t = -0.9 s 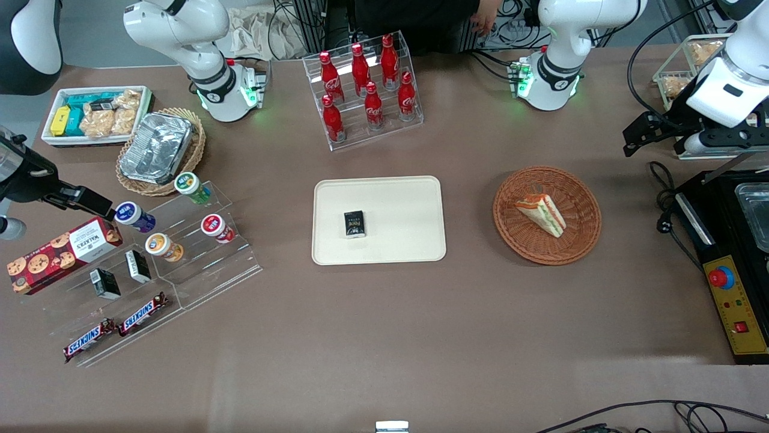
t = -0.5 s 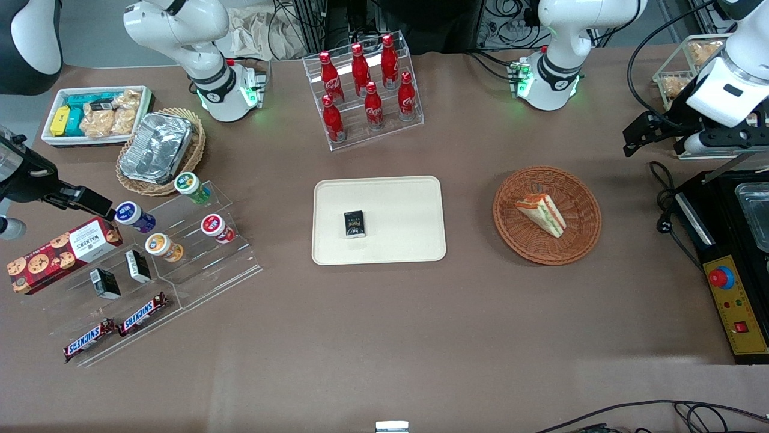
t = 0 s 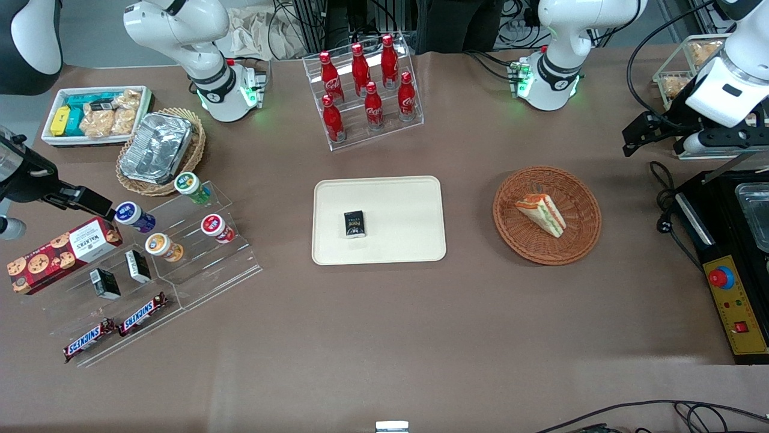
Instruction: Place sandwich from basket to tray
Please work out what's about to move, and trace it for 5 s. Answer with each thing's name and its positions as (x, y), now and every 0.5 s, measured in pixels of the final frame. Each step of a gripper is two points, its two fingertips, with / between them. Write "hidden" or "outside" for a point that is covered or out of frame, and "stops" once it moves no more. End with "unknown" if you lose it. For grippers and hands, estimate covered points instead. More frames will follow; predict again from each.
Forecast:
wrapped triangular sandwich: (543, 214) (543, 214) (543, 214) (543, 214) (543, 214) (543, 214) (543, 214) (543, 214) (550, 207) (560, 197) (570, 186)
gripper: (626, 153)/(671, 151) (617, 158)/(657, 145) (611, 167)/(641, 143) (592, 188)/(616, 160) (563, 206)/(580, 180) (547, 217)/(561, 191) (540, 222)/(554, 196) (537, 225)/(549, 202) (538, 220)/(543, 211) (552, 204)/(557, 199) (562, 174)/(570, 172)

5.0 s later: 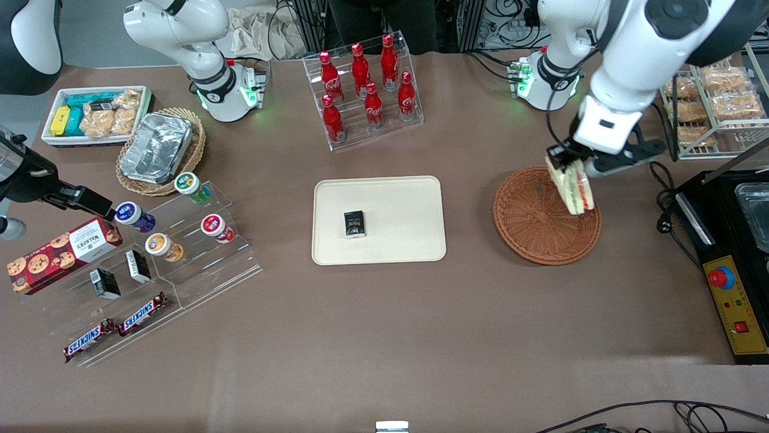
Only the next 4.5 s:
wrapped triangular sandwich: (571, 185) (505, 193) (438, 201) (426, 210) stops
gripper: (560, 173)/(569, 170) (472, 167)/(481, 166) (423, 183)/(430, 182) (418, 201)/(425, 201) (422, 201)/(429, 201) (414, 206)/(435, 206) (432, 198)/(470, 192) (515, 182)/(559, 176) (587, 178)/(635, 174) (607, 182)/(658, 183)

